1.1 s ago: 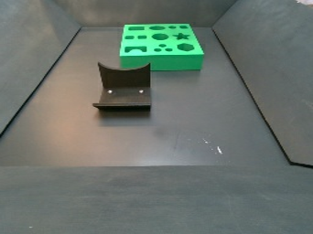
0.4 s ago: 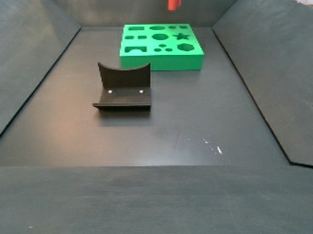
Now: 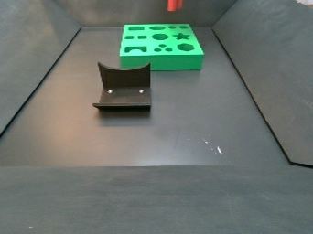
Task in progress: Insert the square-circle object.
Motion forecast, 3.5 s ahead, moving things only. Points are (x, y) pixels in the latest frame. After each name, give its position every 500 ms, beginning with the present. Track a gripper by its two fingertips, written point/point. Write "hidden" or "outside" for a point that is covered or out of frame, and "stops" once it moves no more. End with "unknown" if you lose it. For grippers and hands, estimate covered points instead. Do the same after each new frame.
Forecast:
red two-pronged square-circle peg: (175, 4) (178, 4) (178, 5) (178, 8) (181, 11) (179, 15) (179, 23) (179, 26)
robot gripper: outside outside outside outside (180, 5)/(180, 2) (179, 11)/(178, 8) (178, 20)/(178, 16) (178, 23)/(178, 20)

